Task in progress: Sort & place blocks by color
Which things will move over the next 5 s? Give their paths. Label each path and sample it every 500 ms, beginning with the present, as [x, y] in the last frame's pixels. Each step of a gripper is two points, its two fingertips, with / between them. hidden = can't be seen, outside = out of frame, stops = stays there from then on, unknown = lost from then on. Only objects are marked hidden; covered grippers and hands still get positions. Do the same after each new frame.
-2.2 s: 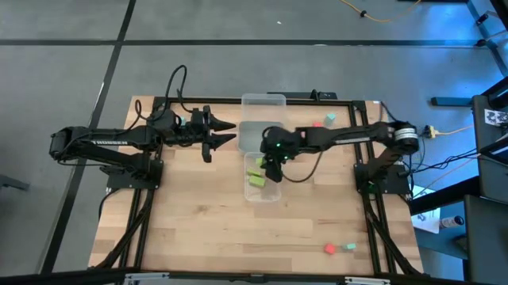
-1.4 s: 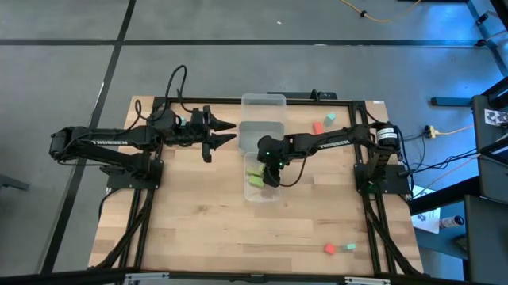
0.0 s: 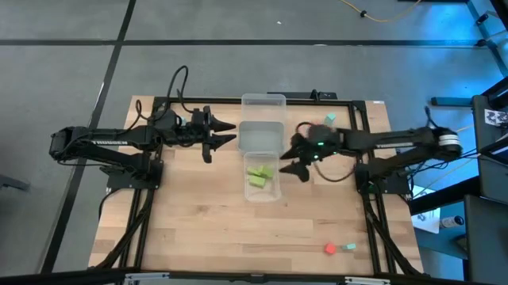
robot's left gripper: [236, 127]/[236, 136] [236, 127]/[236, 136] [236, 127]/[236, 136] [236, 127]/[236, 135] [211, 110]/[216, 115] [193, 122]/[197, 127] [191, 122]/[195, 127] [192, 122]/[197, 129] [191, 122]/[197, 130] [189, 127]/[195, 135] [191, 129]/[194, 134]
robot's right gripper: [279, 170]/[280, 158] [282, 147]/[280, 131] stops

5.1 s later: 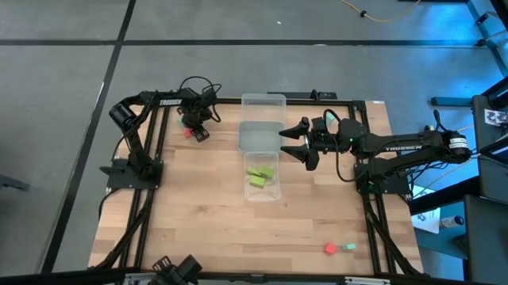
red rectangular block: [190, 131] hidden [237, 125] [237, 131] [243, 131] [249, 132] [255, 133] [253, 139] hidden [252, 142] [252, 142]
robot's left gripper: [192, 130]/[194, 134] [216, 116]/[219, 120] [239, 120]/[240, 125] [239, 126]/[240, 131] [239, 126]/[240, 131] [256, 120]/[258, 125] [255, 134]/[257, 139] [253, 138]/[255, 143] [252, 137]/[255, 144] [261, 125]/[264, 132] [246, 116]/[247, 126]

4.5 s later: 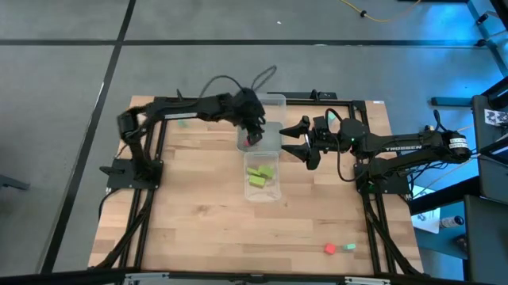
robot's left gripper: [261, 125]/[264, 132] [246, 116]/[247, 126] [225, 129]/[225, 139] [225, 129]/[225, 139] [225, 129]/[225, 139] [225, 127]/[225, 137] stops
robot's right gripper: [282, 146]/[280, 132] [282, 146]/[280, 131] [282, 145]/[280, 130] [282, 145]/[280, 130] [278, 140]/[281, 127] [306, 134]/[320, 127] [314, 141]/[327, 136] [318, 131]/[332, 126] [319, 126]/[333, 124] [313, 130]/[326, 129] [310, 134]/[323, 132]

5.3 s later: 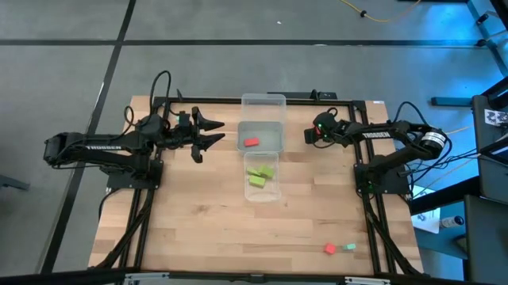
red rectangular block: [317, 127] [313, 126] [300, 133] [293, 138] [292, 139] [284, 137] [272, 133] [269, 133] [268, 134] hidden [275, 138]
robot's right gripper: [312, 133]/[324, 131] [313, 131]/[318, 130] [299, 138]/[301, 135] [292, 146]/[293, 142] [292, 144]/[293, 139] [279, 147]/[281, 142] [271, 138]/[275, 134] [268, 139]/[273, 136] [267, 141]/[274, 136] [268, 136]/[274, 128] [284, 143]/[285, 133]

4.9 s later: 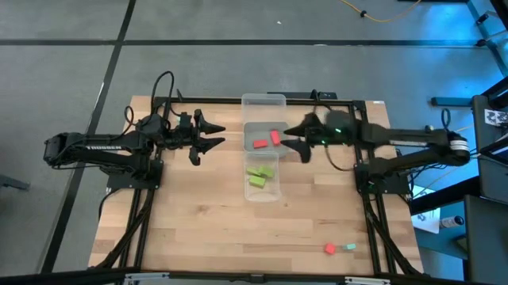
red cube: [329, 249] [329, 249] [329, 249] [329, 249] hidden [329, 249] hidden hidden hidden hidden [264, 153]
robot's right gripper: [281, 143]/[284, 133] [290, 143]/[288, 132] [290, 143]/[288, 133] [311, 220]/[314, 211] [327, 252]/[334, 241] [327, 252]/[335, 242] [326, 254]/[334, 244] [328, 253]/[334, 245] [326, 243]/[329, 236] [290, 190]/[292, 182] [262, 158]/[261, 152]

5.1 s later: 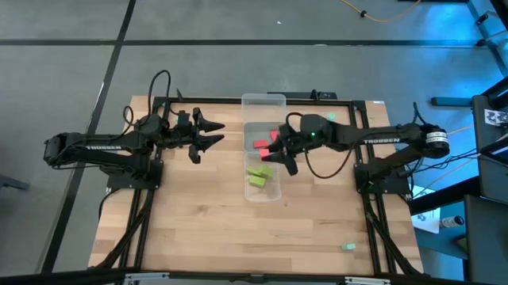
red cube: [264, 153] [266, 144] [266, 134] [265, 136] [266, 139] [266, 140] [256, 134] [258, 131] hidden hidden hidden
robot's right gripper: [263, 158]/[262, 152] [264, 148]/[263, 142] [264, 139]/[263, 133] [264, 141]/[263, 135] [264, 144]/[263, 138] [264, 145]/[263, 140] [254, 138]/[255, 132] [255, 134]/[259, 131] stops

